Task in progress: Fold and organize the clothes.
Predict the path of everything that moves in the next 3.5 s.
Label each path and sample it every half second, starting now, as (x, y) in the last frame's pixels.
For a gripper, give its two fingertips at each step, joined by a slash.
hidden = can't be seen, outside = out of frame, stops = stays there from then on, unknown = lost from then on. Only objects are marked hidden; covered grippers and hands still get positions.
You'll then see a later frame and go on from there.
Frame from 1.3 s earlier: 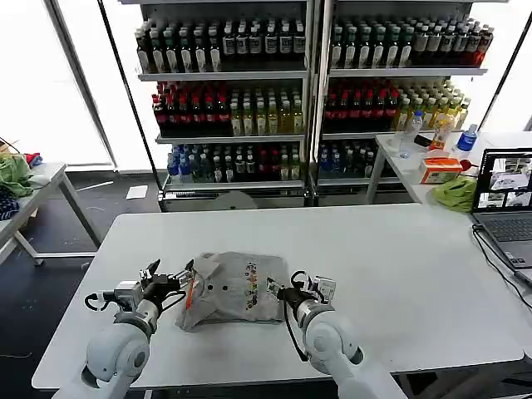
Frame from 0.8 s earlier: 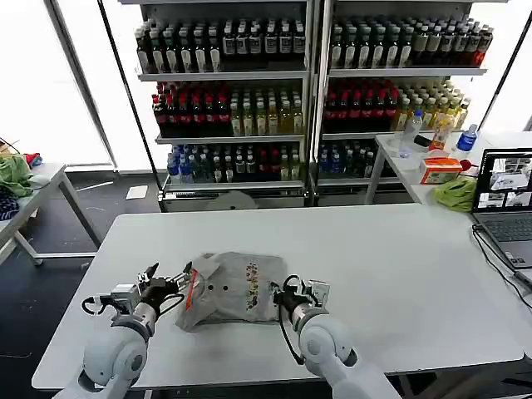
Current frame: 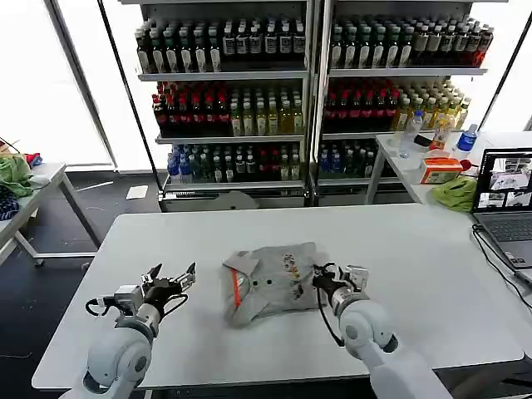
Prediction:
folded gray shirt: (270, 282) (291, 278) stops
robot's right gripper: (314, 265)/(314, 265) (332, 256)/(357, 256) (322, 266)/(349, 266) (316, 284)/(343, 285) (321, 291)/(347, 294) (330, 263)/(358, 265) (399, 246)/(434, 247) (417, 248)/(454, 250)

